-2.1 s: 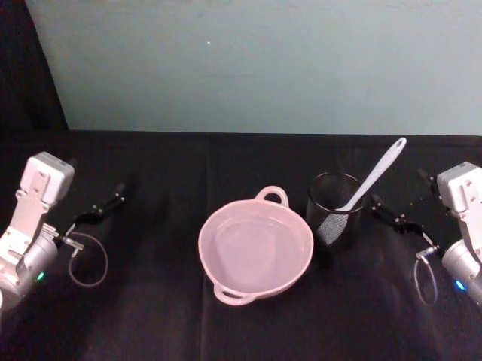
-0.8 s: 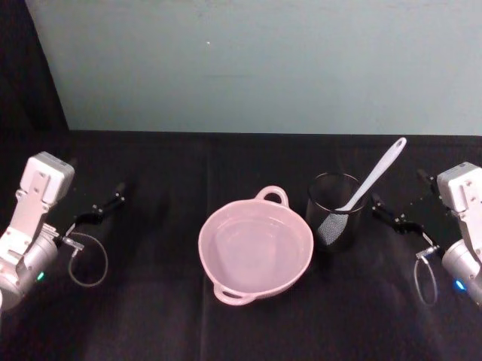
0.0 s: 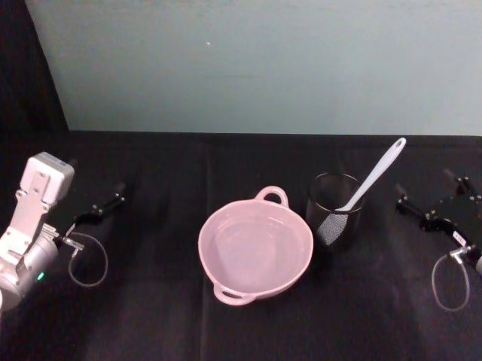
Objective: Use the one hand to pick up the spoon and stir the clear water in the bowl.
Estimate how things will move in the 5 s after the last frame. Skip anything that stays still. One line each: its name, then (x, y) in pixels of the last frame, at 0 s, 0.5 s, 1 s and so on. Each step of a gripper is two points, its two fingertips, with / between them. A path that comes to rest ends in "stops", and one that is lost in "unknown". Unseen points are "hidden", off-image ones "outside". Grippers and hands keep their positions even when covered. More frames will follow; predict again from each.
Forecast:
white spatula spoon: (359, 193) (359, 193) (359, 193) (359, 193) (359, 193) (359, 193) (360, 192) (362, 184) (366, 154) (350, 118) (298, 119)
robot's right gripper: (398, 196)/(444, 178) (390, 164)/(419, 169) (369, 147)/(392, 159) (365, 146)/(388, 157) (366, 147)/(387, 157) (372, 149)/(382, 154) (377, 152)/(380, 153) (380, 143)/(384, 144) (381, 105)/(386, 105) (359, 60)/(364, 58) (286, 61)/(290, 57)

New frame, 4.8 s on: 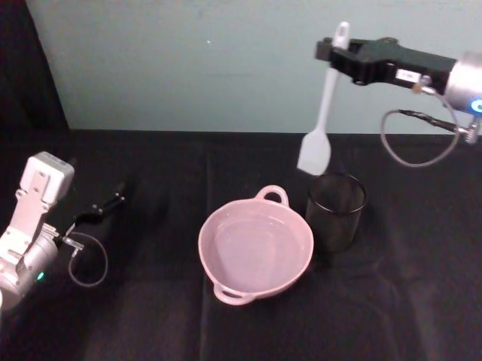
white spatula spoon: (325, 108) (267, 131) (259, 145) (251, 160) (245, 170) (244, 177) (243, 189) (246, 208) (253, 209) (262, 205) (270, 202)
robot's right gripper: (323, 54)/(327, 52) (257, 81)/(261, 77) (229, 131)/(232, 126) (230, 129)/(233, 124) (230, 128)/(233, 124) (229, 137)/(232, 131) (224, 155)/(227, 149) (230, 176)/(233, 170) (220, 183)/(223, 177) (230, 166)/(233, 160) (258, 167)/(261, 162)

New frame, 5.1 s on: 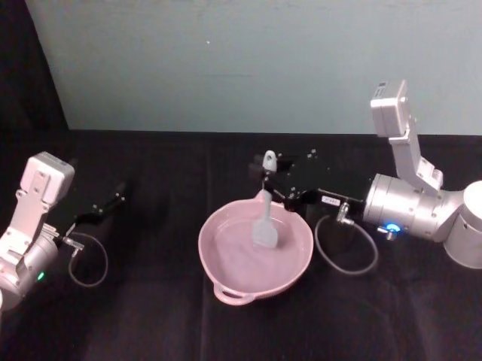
white spatula spoon: (267, 205) (233, 206) (243, 194) (263, 197) (243, 208) (248, 190) (278, 192) (243, 210) (238, 192) (262, 199) (247, 208)
robot's right gripper: (252, 173)/(255, 167) (213, 176)/(217, 170) (223, 155)/(227, 150) (256, 165)/(260, 159) (224, 176)/(227, 170) (226, 156)/(230, 151) (265, 155)/(269, 150) (224, 177)/(227, 171) (216, 159)/(220, 154) (253, 159)/(257, 154) (235, 177)/(239, 172)

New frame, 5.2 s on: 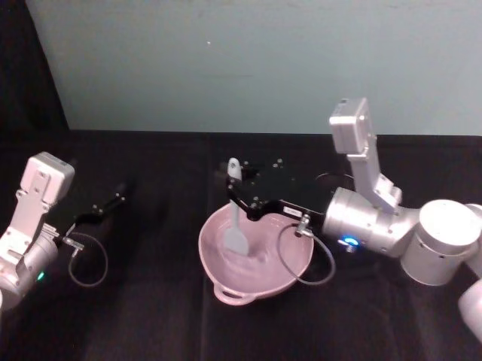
white spatula spoon: (235, 211) (244, 191) (271, 189) (250, 202) (226, 199) (242, 202) (258, 205) (261, 204) (264, 203) (267, 202) (259, 193)
robot's right gripper: (220, 179)/(224, 174) (227, 156)/(231, 151) (262, 152)/(266, 147) (229, 170)/(233, 165) (206, 157)/(210, 152) (244, 147)/(248, 142) (241, 167)/(246, 162) (211, 162)/(216, 157) (241, 148)/(245, 144) (249, 165)/(253, 160) (202, 172)/(206, 166)

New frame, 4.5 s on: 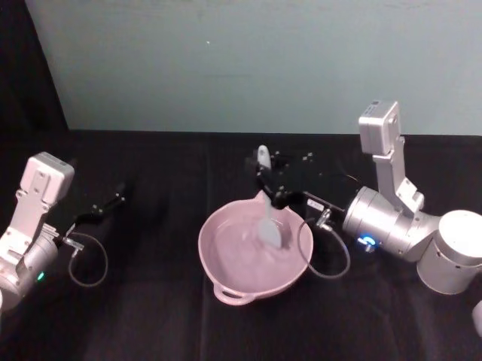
white spatula spoon: (267, 202) (259, 193) (250, 185) (265, 193) (266, 195) (279, 170) (313, 151) (353, 136) (355, 156) (355, 175) (353, 184)
robot's right gripper: (249, 165)/(253, 160) (202, 172)/(206, 166) (214, 148)/(218, 143) (248, 154)/(252, 149) (245, 156)/(249, 151) (257, 126)/(262, 121) (317, 80)/(323, 77) (356, 81)/(362, 79) (366, 105)/(372, 105) (370, 126)/(375, 126) (368, 137)/(373, 137)

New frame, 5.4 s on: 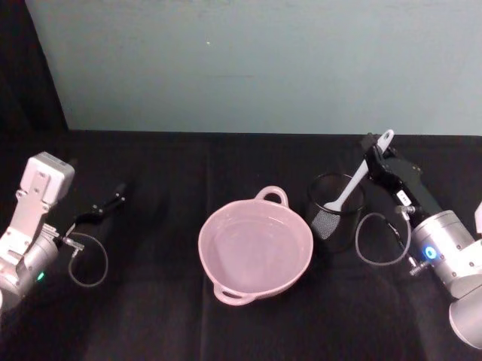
white spatula spoon: (351, 187) (352, 188) (352, 188) (353, 189) (351, 191) (352, 192) (356, 192) stops
robot's right gripper: (366, 142)/(371, 142) (365, 146)/(370, 146) (371, 142)/(376, 142) (369, 142)/(374, 143) (365, 146)/(370, 147) (360, 144)/(372, 145) (352, 143)/(380, 146) (348, 145)/(383, 148) (355, 160)/(396, 157) (355, 171)/(400, 162) (381, 188)/(432, 177)

